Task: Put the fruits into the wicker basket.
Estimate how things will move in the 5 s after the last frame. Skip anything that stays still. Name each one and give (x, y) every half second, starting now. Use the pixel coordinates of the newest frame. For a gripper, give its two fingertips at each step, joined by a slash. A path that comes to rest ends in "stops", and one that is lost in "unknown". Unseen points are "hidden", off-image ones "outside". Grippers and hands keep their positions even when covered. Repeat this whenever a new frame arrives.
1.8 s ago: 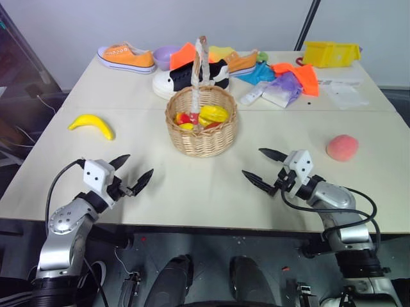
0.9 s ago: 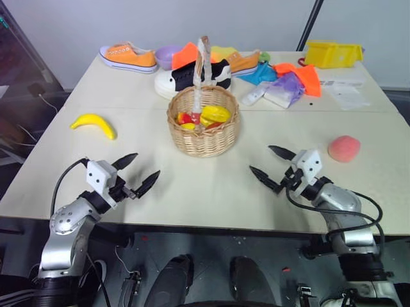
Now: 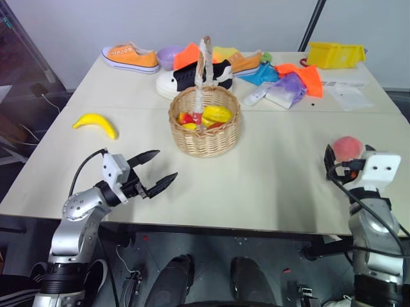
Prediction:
pink peach: (344, 148) (344, 148) (344, 148) (345, 148) (341, 138) (262, 107) (214, 109) (195, 109) (192, 102) stops
left gripper: (160, 150)/(178, 173) (179, 160)/(191, 187) (185, 166)/(195, 194) (183, 165)/(195, 192) (176, 157)/(190, 181) (160, 144)/(180, 164) (152, 141)/(175, 158) (132, 138)/(158, 151) (98, 141)/(129, 144) (79, 133)/(111, 132) (85, 125)/(113, 126)
right gripper: (329, 145)/(366, 145) (332, 138)/(365, 138) (333, 145)/(363, 140) (333, 149)/(360, 138) (325, 139)/(351, 128) (248, 110)/(272, 99) (206, 102)/(226, 91) (229, 125)/(250, 111) (241, 156)/(261, 133) (231, 166)/(250, 139) (225, 165)/(244, 138)

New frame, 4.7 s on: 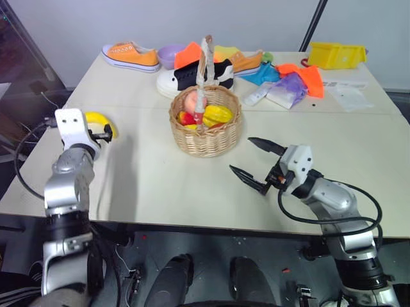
yellow banana: (94, 123) (94, 123) (95, 123) (91, 110) (129, 100) (190, 91) (203, 102) stops
left gripper: (76, 125)/(108, 125) (91, 125)/(116, 127) (102, 130)/(120, 132) (102, 128)/(108, 129) (128, 126)/(136, 128) (181, 114)/(186, 118) (176, 115)/(183, 125) (141, 114)/(158, 128) (120, 135)/(142, 148) (115, 152)/(136, 166) (120, 151)/(141, 168)
right gripper: (229, 165)/(248, 138) (223, 164)/(242, 138) (223, 161)/(242, 134) (223, 159)/(243, 132) (229, 152)/(250, 127) (229, 151)/(251, 127) (231, 150)/(253, 127) (231, 150)/(253, 127) (192, 123)/(211, 99) (172, 129)/(197, 106) (182, 120)/(190, 115)

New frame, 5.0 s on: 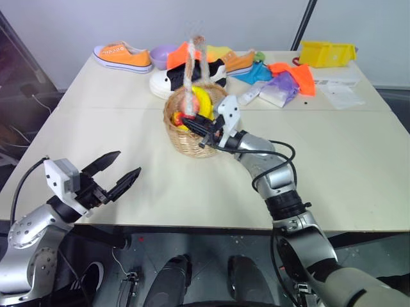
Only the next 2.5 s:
pink peach: (190, 104) (204, 97) (311, 109) (332, 116) (352, 124) (360, 127)
yellow banana: (202, 104) (215, 95) (328, 110) (352, 119) (377, 129) (386, 130)
wicker basket: (199, 118) (215, 109) (322, 125) (341, 133) (359, 141) (366, 144)
left gripper: (120, 151)/(141, 168) (127, 148)/(147, 164) (174, 136)/(186, 159) (181, 140)/(191, 164) (189, 145)/(196, 169) (192, 148)/(198, 171)
right gripper: (182, 120)/(190, 115) (202, 113)/(209, 110) (307, 120)/(316, 118) (329, 120)/(349, 122) (351, 121)/(382, 126) (365, 123)/(403, 130)

